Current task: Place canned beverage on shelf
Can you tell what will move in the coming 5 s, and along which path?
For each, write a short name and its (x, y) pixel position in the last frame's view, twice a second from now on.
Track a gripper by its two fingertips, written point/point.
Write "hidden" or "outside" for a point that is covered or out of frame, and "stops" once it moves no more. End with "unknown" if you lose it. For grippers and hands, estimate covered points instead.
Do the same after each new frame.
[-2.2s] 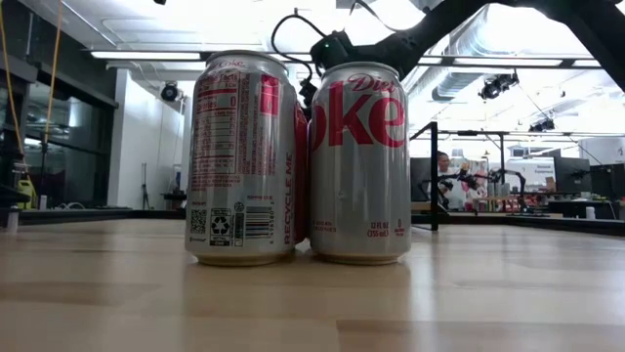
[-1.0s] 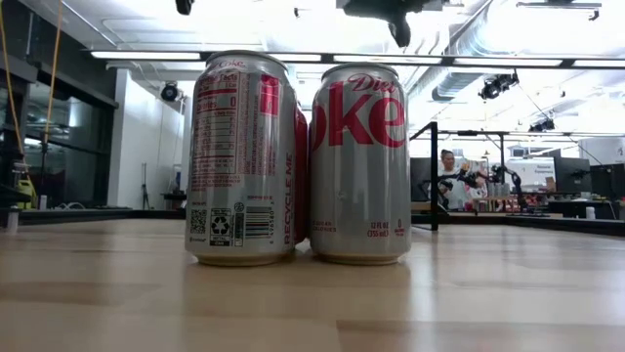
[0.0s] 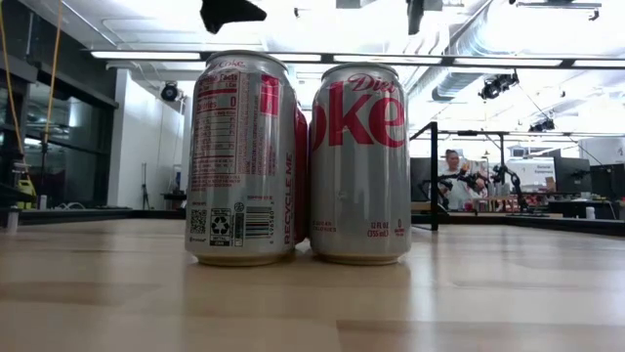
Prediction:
red soda can: (270, 171) (270, 171) (270, 171) (269, 171) (269, 171) (269, 171) (266, 171) (263, 169) (264, 149) (281, 69) (283, 118)
robot's left gripper: (265, 16)/outside (299, 57)/(309, 7) (279, 90)/(296, 59) (268, 112)/(296, 83) (274, 113)/(302, 85) (268, 110)/(291, 86) (257, 136)/(279, 118) (260, 151)/(282, 136) (259, 150)/(274, 139) (274, 47)/(287, 33) (264, 102)/(281, 98)
robot's right gripper: outside (396, 13)/(396, 13) (399, 23)/(399, 23) (399, 24)/(399, 24) (399, 25)/(399, 25) (395, 34)/(395, 34) (387, 47)/(387, 47) (384, 43)/(384, 43) (383, 40)/(383, 40) stops

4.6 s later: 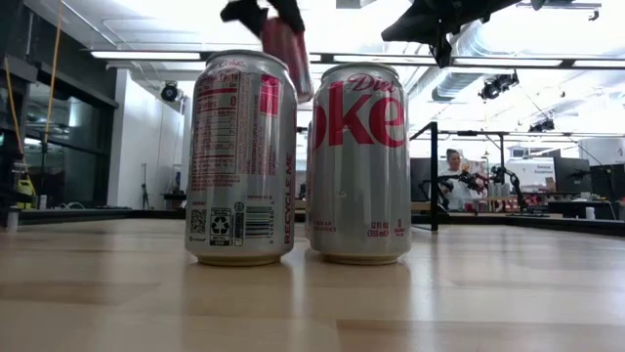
red soda can: (287, 61) (282, 132) (292, 153) (295, 154) (297, 157) (298, 162) stops
robot's left gripper: (273, 48)/(288, 37) (270, 110)/(287, 106) (279, 141)/(296, 137) (280, 141)/(300, 137) (282, 146)/(302, 143) (285, 149)/(306, 145) (285, 144)/(314, 135) (285, 71)/(310, 55) (226, 28)/outside outside outside
robot's right gripper: (381, 36)/(381, 36) (381, 39)/(381, 39) (382, 40)/(382, 40) (382, 40)/(382, 40) (382, 40)/(382, 40) (382, 41)/(382, 41) (382, 41)/(382, 41) (381, 43)/(381, 43) (337, 34)/(343, 52) (297, 91)/(320, 108) (302, 144)/(328, 153)

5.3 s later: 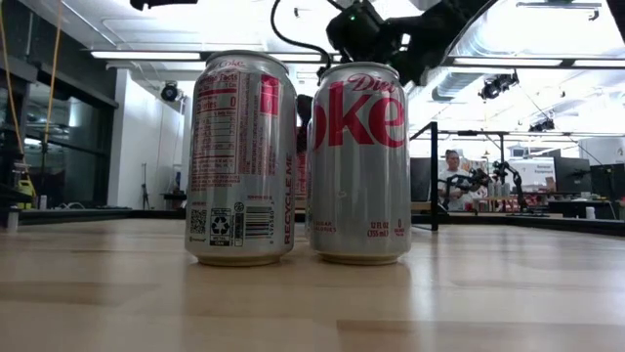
robot's left gripper: (198, 1)/outside (201, 4)/outside (201, 5)/outside (201, 6)/outside (198, 15)/outside stops
robot's right gripper: (295, 150)/(326, 154) (284, 148)/(318, 156) (288, 150)/(319, 158) (288, 146)/(309, 152) (292, 139)/(299, 149) (289, 147)/(296, 154) (289, 148)/(296, 156) (289, 148)/(295, 155) (289, 148)/(295, 155) (293, 161)/(306, 166) (317, 129)/(329, 138)

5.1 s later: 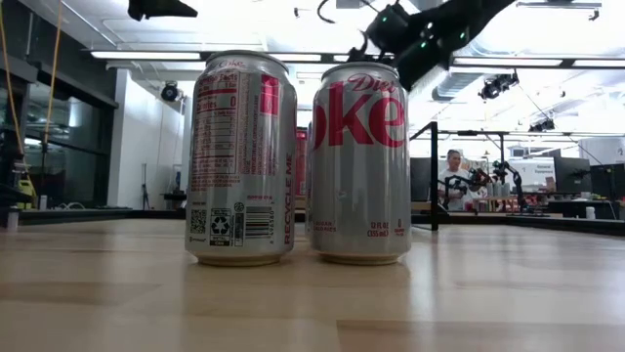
red soda can: (298, 163) (298, 163) (298, 163) (298, 163) (298, 163) (297, 162) (295, 158) (286, 149) hidden hidden hidden
robot's right gripper: (326, 122)/(338, 134) (296, 109)/(325, 129) (270, 124)/(314, 125) (267, 140)/(310, 144) (270, 148)/(310, 153) (277, 160)/(305, 160) (294, 159)/(317, 157) (289, 130)/(304, 140) (271, 147)/(282, 152) (260, 152)/(270, 153) (260, 152)/(270, 153)

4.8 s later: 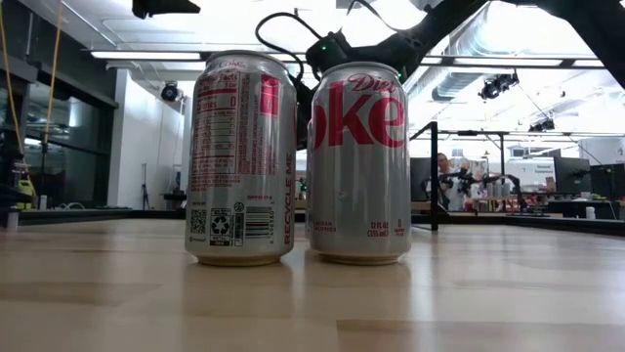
robot's right gripper: (260, 152)/(270, 153) (260, 152)/(269, 153) (259, 153)/(274, 153) (288, 146)/(299, 146) (319, 123)/(340, 142) (262, 105)/(298, 117) (254, 129)/(295, 141) (249, 125)/(287, 141) (248, 134)/(284, 148) (251, 143)/(279, 153) (258, 143)/(276, 152)

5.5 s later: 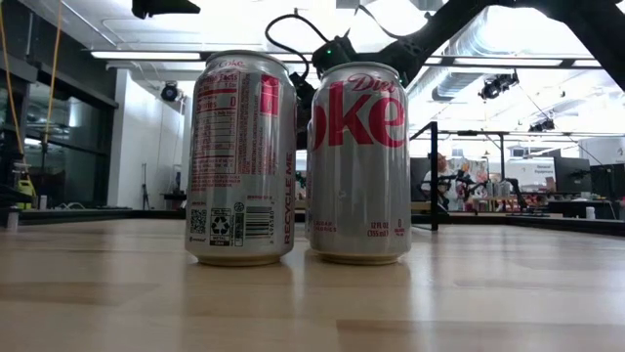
robot's right gripper: (257, 141)/(269, 148) (257, 141)/(269, 148) (257, 142)/(269, 149) (258, 143)/(270, 150) (264, 137)/(278, 146) (304, 122)/(319, 138) (305, 145)/(317, 156) (297, 158)/(297, 158) (291, 160)/(291, 160) (279, 159)/(279, 159) (314, 131)/(314, 131)

